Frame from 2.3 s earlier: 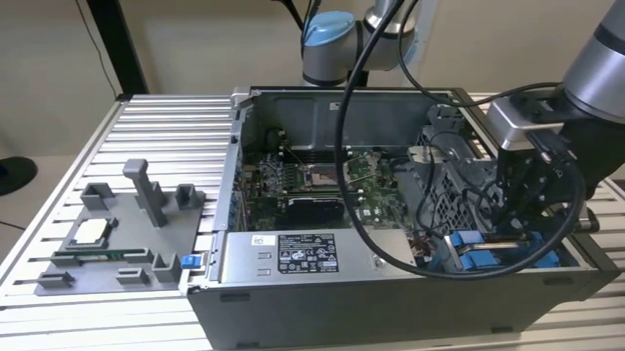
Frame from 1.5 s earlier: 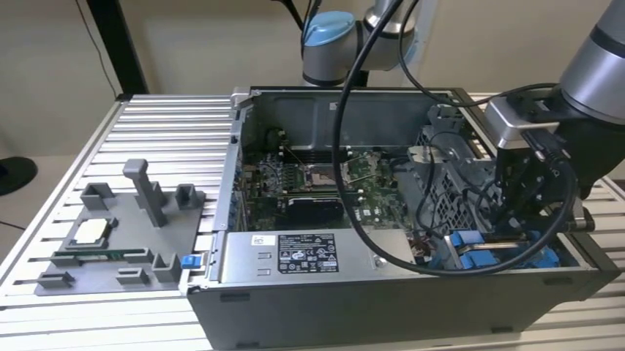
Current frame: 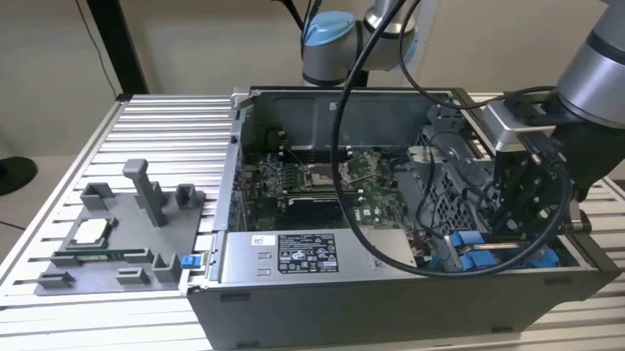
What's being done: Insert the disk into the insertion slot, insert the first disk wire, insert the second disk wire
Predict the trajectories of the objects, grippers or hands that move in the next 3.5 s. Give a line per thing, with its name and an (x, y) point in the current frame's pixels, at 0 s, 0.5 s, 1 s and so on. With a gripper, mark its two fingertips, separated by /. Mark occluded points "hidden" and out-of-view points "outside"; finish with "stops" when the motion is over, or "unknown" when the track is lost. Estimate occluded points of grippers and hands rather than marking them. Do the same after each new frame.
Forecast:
gripper: (499, 227)/(499, 227) (498, 229)/(498, 229) (497, 230)/(497, 230) (487, 196)/(520, 255) (492, 188)/(527, 247) (498, 178)/(535, 237) (502, 171)/(542, 230) (506, 165)/(547, 225)

